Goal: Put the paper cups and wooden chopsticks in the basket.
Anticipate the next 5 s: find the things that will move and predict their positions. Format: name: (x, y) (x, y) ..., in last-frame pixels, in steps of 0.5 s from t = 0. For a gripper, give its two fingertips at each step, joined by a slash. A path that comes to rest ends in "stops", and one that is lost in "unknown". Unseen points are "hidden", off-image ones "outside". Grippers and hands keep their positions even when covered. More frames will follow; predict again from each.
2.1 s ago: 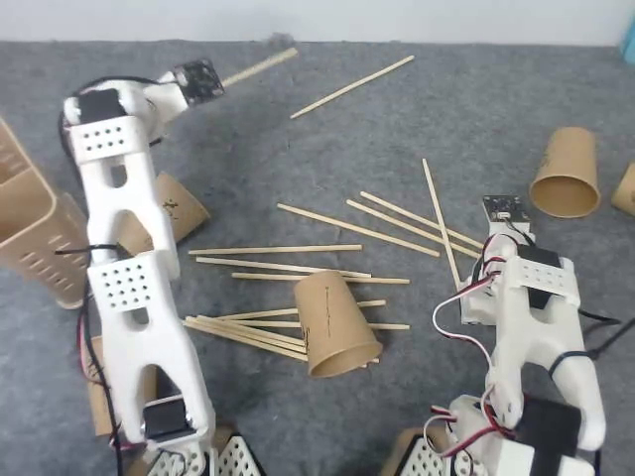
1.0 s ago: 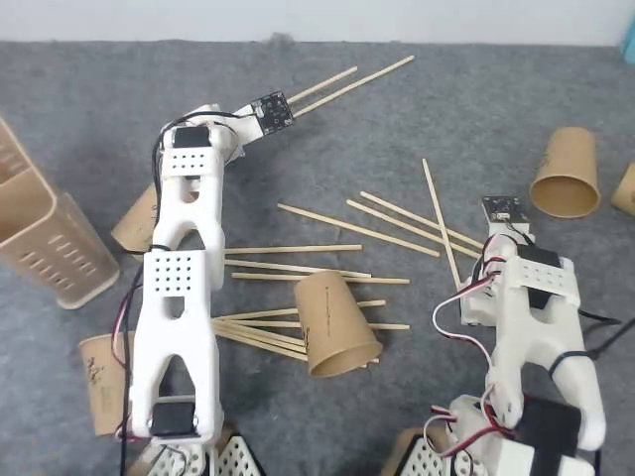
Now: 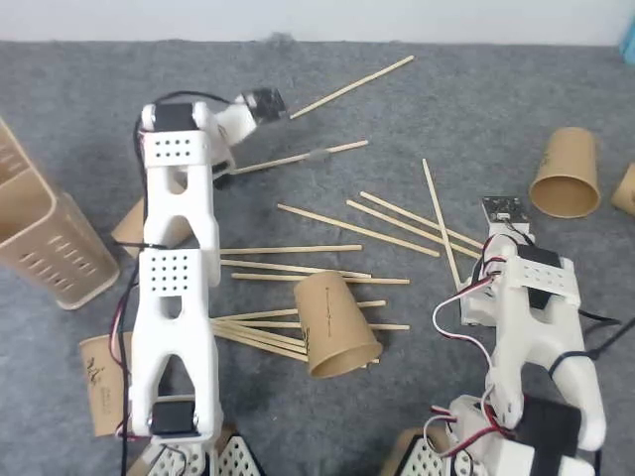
wooden chopstick: (291, 160) (291, 160) (291, 160) (291, 160) (289, 154) (287, 146) (287, 146) (267, 136) (249, 118) (248, 126) (253, 144)
wooden chopstick: (352, 87) (352, 87) (352, 87) (352, 87) (352, 87) (352, 87) (352, 87) (346, 78) (341, 72) (343, 75) (350, 82)
left gripper: (207, 156)/(222, 183) (236, 133)/(269, 146) (280, 103)/(317, 96) (278, 135)/(307, 147) (267, 154)/(298, 173) (248, 151)/(279, 166) (232, 149)/(249, 164) (225, 151)/(233, 161) (223, 142)/(230, 147) (221, 150)/(228, 156) (220, 168)/(227, 176)

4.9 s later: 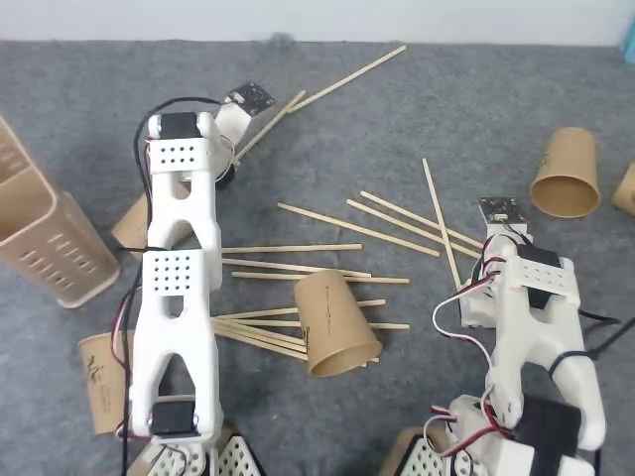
wooden chopstick: (251, 145) (263, 140) (275, 136) (301, 145) (328, 155) (354, 165) (326, 171) (292, 188) (271, 216) (265, 226) (265, 226)
wooden chopstick: (346, 79) (363, 93) (380, 107) (400, 117) (420, 127) (440, 137) (434, 135) stops
left gripper: (218, 170)/(226, 178) (225, 162)/(232, 170) (231, 155)/(237, 162) (256, 161)/(261, 168) (281, 167)/(285, 174) (307, 173)/(310, 180) (306, 176)/(312, 183) (282, 196)/(289, 201) (249, 252)/(258, 256) (225, 270)/(258, 268) (208, 263)/(263, 255)
right gripper: (484, 305)/(494, 306) (484, 305)/(494, 306) (484, 305)/(494, 306) (484, 305)/(494, 306) (484, 305)/(494, 306) (484, 305)/(494, 306) (484, 305)/(494, 306) (484, 305)/(494, 306) (488, 306)/(497, 307) (497, 289)/(508, 291) (498, 251)/(514, 255)

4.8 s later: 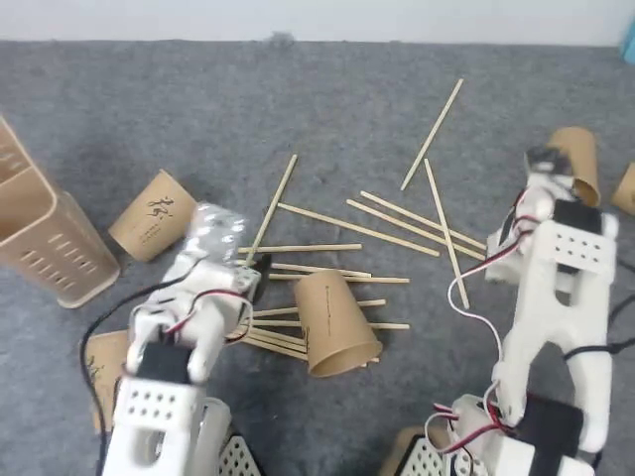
wooden chopstick: (446, 232) (446, 232) (446, 232) (446, 232) (448, 232) hidden (556, 155) (541, 164) (517, 178) (495, 178) (480, 119)
left gripper: (210, 267)/(267, 259) (205, 256)/(258, 248) (201, 248)/(252, 241) stops
right gripper: (505, 272)/(518, 275) (488, 221)/(507, 225) (470, 183)/(494, 187) (444, 189)/(471, 190) (436, 194)/(451, 193) (473, 184)/(482, 183) (528, 143)/(537, 143) (536, 131)/(545, 132) (516, 147)/(525, 148) (499, 146)/(508, 148) (498, 80)/(507, 85)

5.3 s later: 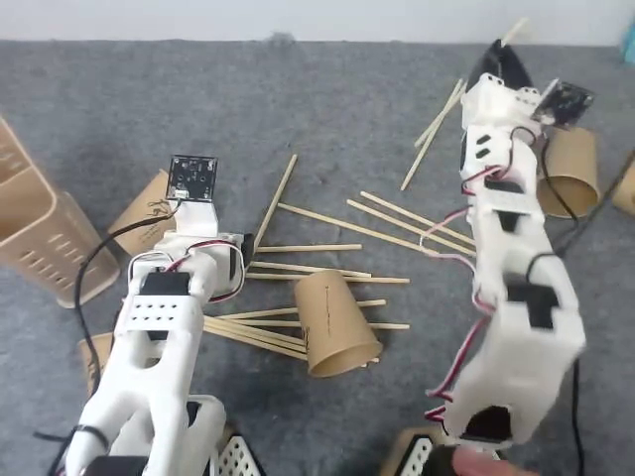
wooden chopstick: (432, 135) (433, 135) (450, 143) (491, 160) (533, 177) (541, 180) (541, 180) (541, 180) (541, 180) (548, 184) (547, 184)
wooden chopstick: (470, 83) (488, 95) (509, 115) (535, 149) (561, 182) (565, 166) (588, 132) (617, 97) (630, 84) (627, 124) (631, 151)
brown paper cup: (567, 174) (567, 174) (567, 174) (567, 174) (567, 174) (567, 174) (567, 174) (567, 174) (567, 174) (574, 178) (571, 203)
right gripper: (497, 41)/(507, 47) (522, 63)/(532, 71) (543, 93)/(554, 103) (560, 136)/(572, 146) (577, 178)/(590, 189) (589, 166)/(601, 177) (609, 128)/(616, 139) (633, 89)/(633, 98) outside outside outside

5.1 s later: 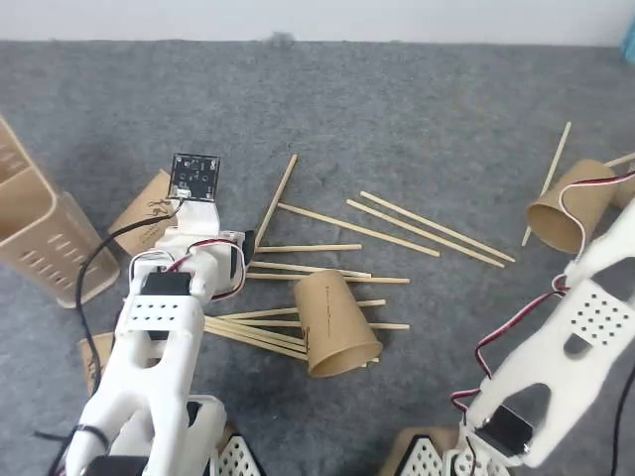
wooden chopstick: (547, 184) (547, 184) (547, 184) (547, 184) (547, 184) (547, 184) (526, 177) (521, 176) stops
wooden chopstick: (631, 157) hidden hidden (607, 173) hidden (607, 188) stops
brown paper cup: (571, 207) (571, 207) (570, 206) (570, 206) (570, 206) (570, 206) (537, 225) (528, 238) (527, 247) stops
brown paper cup: (633, 191) hidden hidden (633, 191) hidden hidden (604, 136) (609, 116) (615, 95) (623, 88) (632, 80)
right gripper: outside outside outside (606, 144)/(618, 150) (613, 158)/(629, 167) (612, 181)/(631, 192) (568, 175)/(592, 187) outside outside (615, 180)/(633, 193) (605, 175)/(628, 189)

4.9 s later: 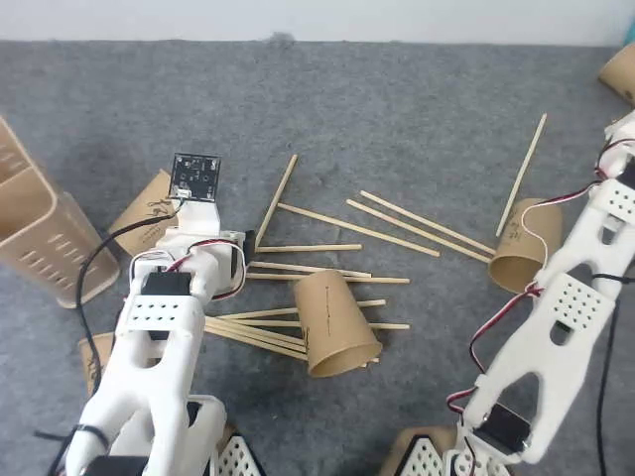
wooden chopstick: (607, 188) (607, 188) (607, 188) (607, 188) (607, 188) hidden hidden hidden (575, 186) (534, 166) (513, 162)
brown paper cup: (632, 80) (631, 82) (627, 87) (622, 91) (621, 92) (625, 87) (608, 87) (585, 89) (550, 88) (476, 80) (439, 85)
right gripper: (610, 174)/(632, 187) (576, 179)/(601, 196) (586, 195)/(609, 209) (595, 211)/(618, 222) (593, 226)/(615, 233) outside outside outside (570, 213)/(579, 214) (541, 197)/(550, 193) (528, 190)/(536, 185)

